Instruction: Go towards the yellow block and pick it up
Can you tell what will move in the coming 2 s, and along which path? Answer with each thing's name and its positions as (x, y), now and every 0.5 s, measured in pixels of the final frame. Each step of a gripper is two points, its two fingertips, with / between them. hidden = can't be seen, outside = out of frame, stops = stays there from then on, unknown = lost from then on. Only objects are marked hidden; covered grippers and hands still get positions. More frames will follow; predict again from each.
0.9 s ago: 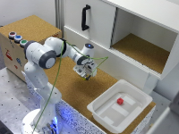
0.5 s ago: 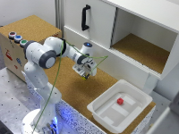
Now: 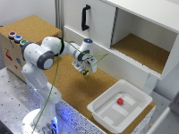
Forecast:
yellow block: (86, 73) (84, 65) (83, 61) (83, 63) (83, 72)
robot gripper: (85, 74)/(87, 72) (83, 65)/(86, 64) (81, 60)/(85, 60) (81, 63)/(85, 63) (82, 71)/(85, 71)

